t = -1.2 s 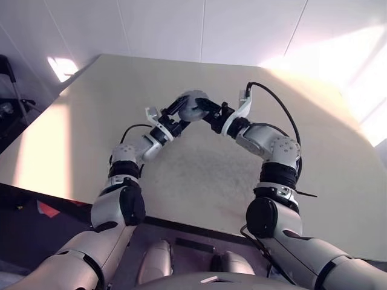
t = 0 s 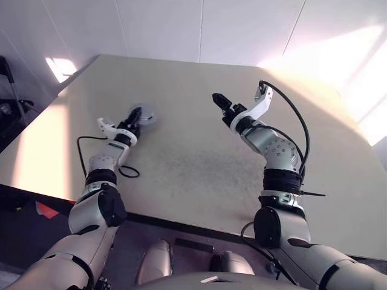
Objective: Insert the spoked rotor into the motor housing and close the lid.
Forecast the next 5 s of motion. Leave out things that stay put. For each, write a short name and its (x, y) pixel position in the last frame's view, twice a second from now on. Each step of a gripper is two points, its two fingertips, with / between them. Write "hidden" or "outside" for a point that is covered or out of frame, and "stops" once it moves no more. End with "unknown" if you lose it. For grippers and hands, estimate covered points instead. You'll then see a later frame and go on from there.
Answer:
round grey motor housing: (143, 117) (113, 126) (114, 128) (114, 129) stops
left gripper: (140, 107)/(140, 120) (104, 113)/(104, 125) (117, 92)/(108, 101) (170, 119)/(156, 114) (198, 145)/(185, 132) (201, 144)/(187, 131) (201, 142)/(187, 130) stops
right gripper: (213, 94)/(220, 108) (209, 99)/(222, 109) (211, 98)/(226, 103) (227, 130)/(242, 123) (234, 151)/(246, 137) (230, 148)/(243, 134) (229, 146)/(243, 133) (229, 145)/(242, 132) (229, 143)/(243, 130) (228, 141)/(243, 128) (228, 139)/(242, 126)

